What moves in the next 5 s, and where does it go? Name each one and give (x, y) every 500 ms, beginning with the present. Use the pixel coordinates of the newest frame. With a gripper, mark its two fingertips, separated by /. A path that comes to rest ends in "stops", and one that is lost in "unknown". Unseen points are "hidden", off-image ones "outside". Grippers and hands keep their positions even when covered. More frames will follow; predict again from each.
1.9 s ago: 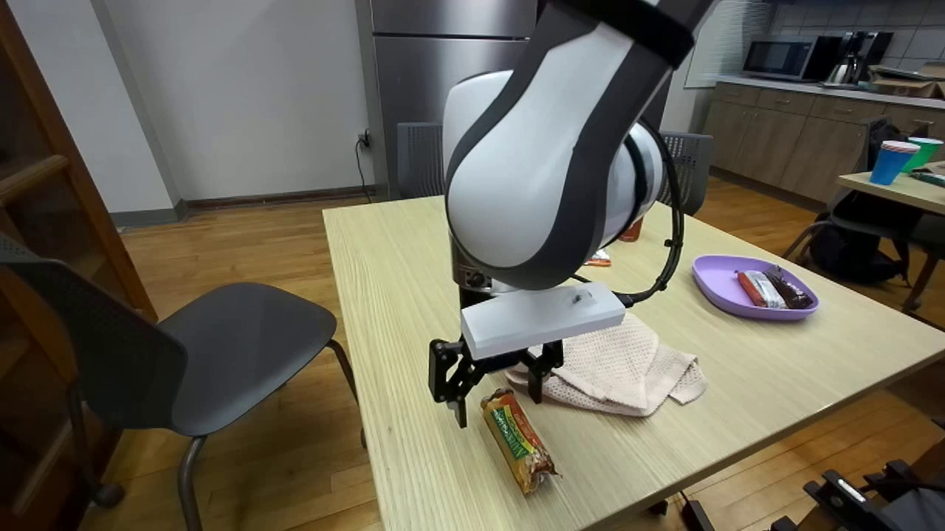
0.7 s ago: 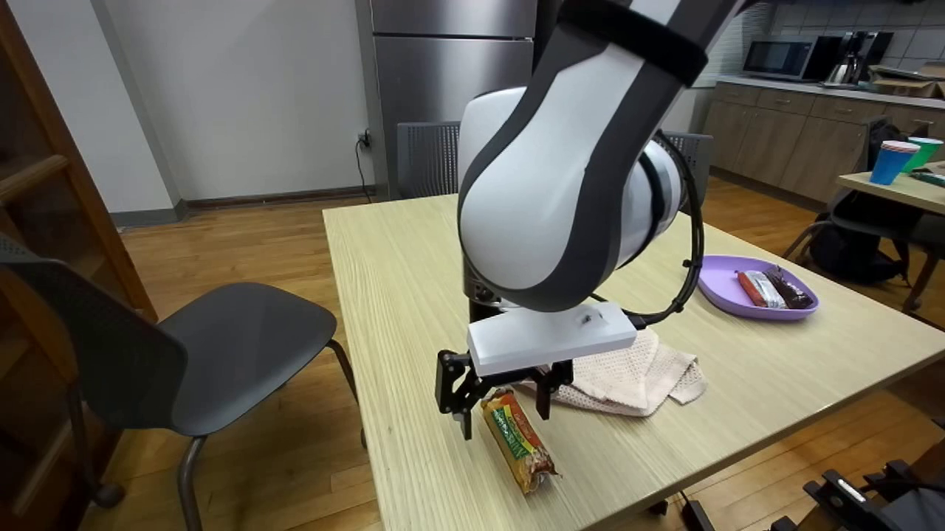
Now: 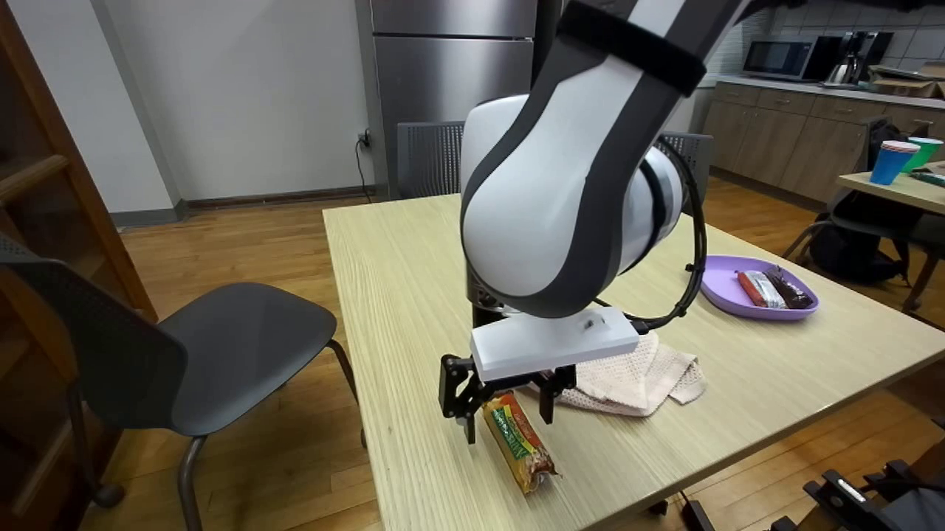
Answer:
granola bar in orange and green wrapper: (518, 441) (514, 439) (509, 432) (510, 388) (546, 346) (590, 306) (628, 288) (666, 270) (692, 257) (707, 260) (722, 264)
gripper: (541, 416)/(474, 438) (527, 429)/(492, 440) (516, 421)/(486, 430) (514, 381)/(484, 388) (546, 335)/(518, 339) (599, 302)/(572, 304) (636, 287)/(610, 288) (677, 269)/(652, 270) (700, 257)/(677, 257) (715, 259)/(693, 258) (733, 265)/(710, 265)

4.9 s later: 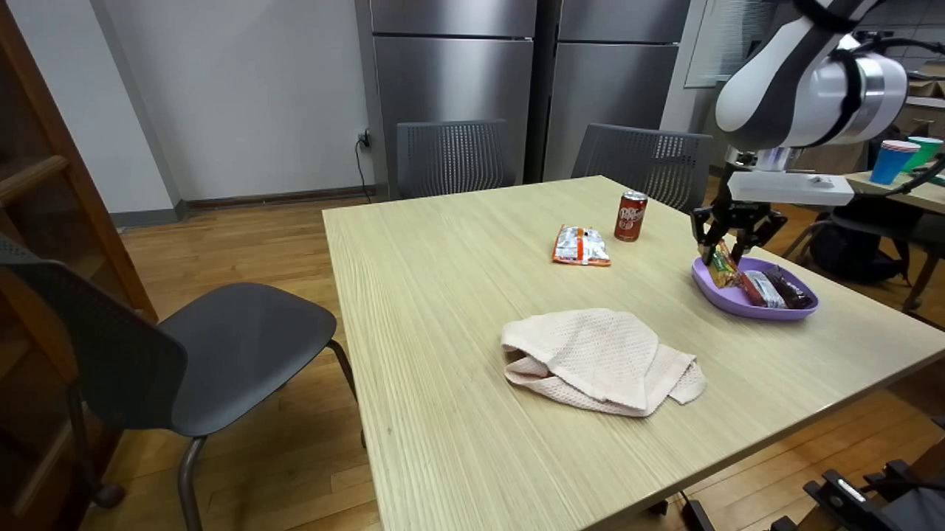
granola bar in orange and green wrapper: (721, 264) (731, 268) (738, 275) (741, 280) (738, 282) (727, 283) stops
gripper: (731, 265)/(708, 264) (742, 270)/(719, 269) (748, 276)/(725, 275) (750, 279)/(727, 279) (755, 279)/(721, 279) (761, 263)/(710, 262) (748, 251)/(697, 251) (727, 263)/(674, 262) (717, 287)/(658, 283) (709, 306)/(644, 301) (694, 309)/(629, 303)

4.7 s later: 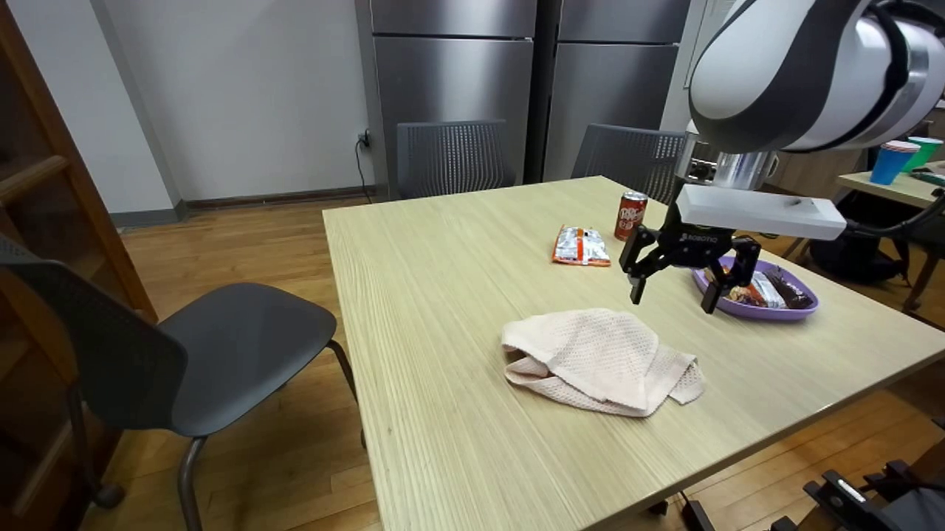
gripper: (702, 308)/(637, 302) (694, 310)/(629, 303) (678, 326)/(613, 319) (664, 355)/(597, 342) (659, 382)/(591, 359) (672, 399)/(603, 370) (668, 410)/(600, 378) (668, 416)/(602, 383) (660, 409)/(595, 377) (648, 399)/(585, 368) (646, 401)/(583, 371)

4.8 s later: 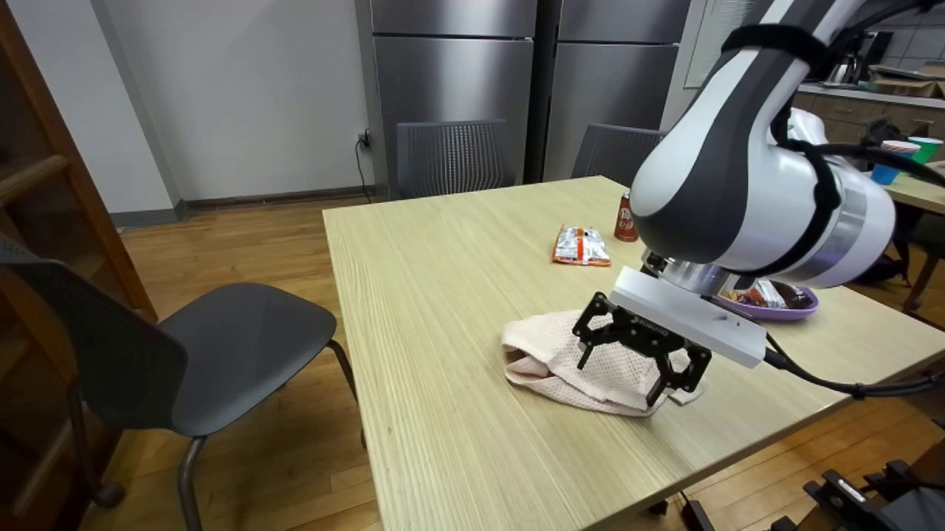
pale pink towel: (601, 361) (599, 360) (596, 358) (599, 355) (601, 352) (606, 348) (624, 341) (644, 332) (662, 316) (668, 295) (676, 276)
gripper: (646, 398)/(583, 368) (636, 404)/(589, 381) (615, 396)/(606, 392) (613, 393)/(609, 392) (616, 382)/(613, 380) (638, 360)/(635, 359) (662, 332)/(659, 330) (685, 305)/(682, 304) (693, 274)/(690, 273) (689, 248)/(686, 247) (693, 224)/(690, 224)

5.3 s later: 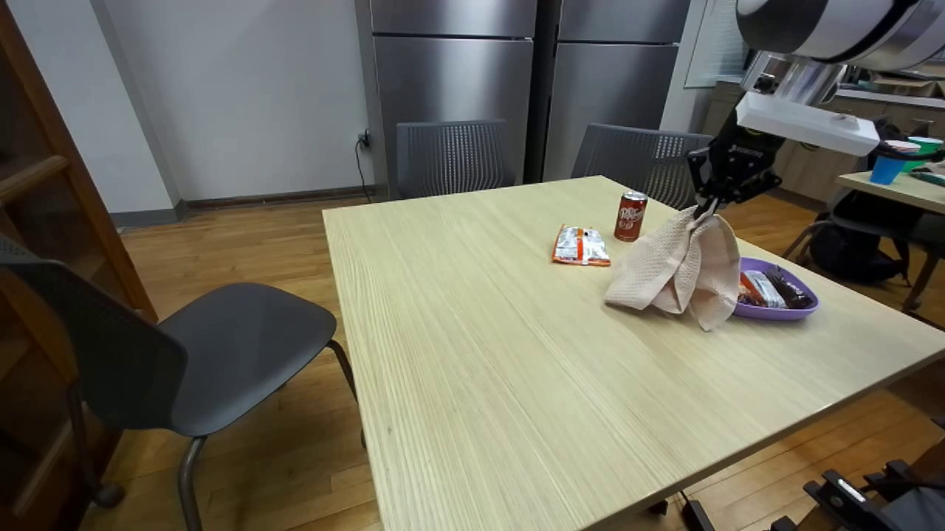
pale pink towel: (682, 268) (683, 276) (691, 274) (705, 267) (724, 263) (740, 266) (755, 269) (763, 276) stops
gripper: (702, 221)/(699, 220) (706, 235)/(703, 234) (721, 231)/(718, 230) (739, 224)/(736, 224) (763, 221)/(761, 220) (790, 220)/(787, 220) (815, 231)/(811, 231) (825, 257)/(822, 257) (825, 272)/(821, 271) (847, 275)/(805, 267) (864, 278)/(798, 266)

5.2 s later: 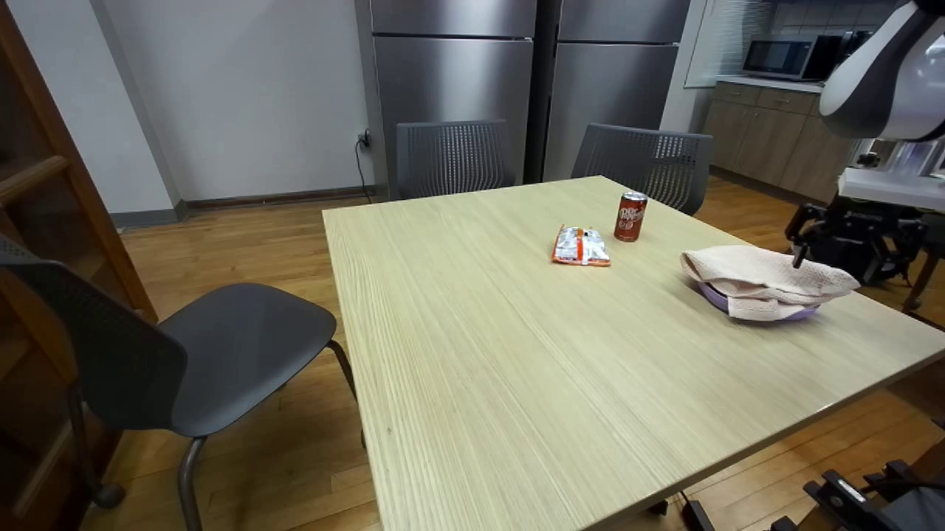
gripper: (866, 280)/(800, 268) (872, 279)/(805, 266) (876, 285)/(810, 268) (864, 284)/(801, 266) (836, 284)/(803, 274) (819, 280)/(817, 279) (825, 276)/(824, 276) (823, 268)/(822, 267) (810, 255)/(809, 255) (803, 242)/(802, 241) (796, 240)/(794, 239)

